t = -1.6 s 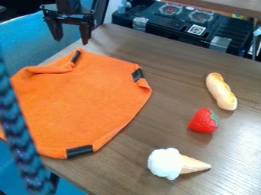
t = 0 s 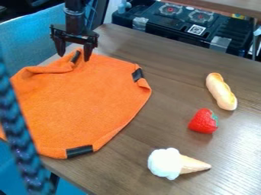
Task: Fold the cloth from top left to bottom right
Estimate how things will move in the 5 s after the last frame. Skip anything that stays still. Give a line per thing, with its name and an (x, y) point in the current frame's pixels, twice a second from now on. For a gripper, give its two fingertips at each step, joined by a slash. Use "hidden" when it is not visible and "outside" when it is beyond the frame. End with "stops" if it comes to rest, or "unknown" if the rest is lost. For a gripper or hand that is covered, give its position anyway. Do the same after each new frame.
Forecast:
orange cloth: (75, 103) (75, 103) (75, 103) (75, 102) (74, 102) (73, 103) (72, 107) (72, 113) (71, 115) (70, 116) (69, 117)
black robot gripper: (62, 57)/(86, 61) (65, 57)/(84, 61) (69, 58)/(81, 60) (73, 59)/(78, 60) (66, 67)/(69, 67) (56, 77)/(60, 76) (45, 92)/(49, 90) (45, 113)/(50, 112) (49, 125)/(54, 125) (51, 134)/(57, 134) (53, 138)/(58, 139)

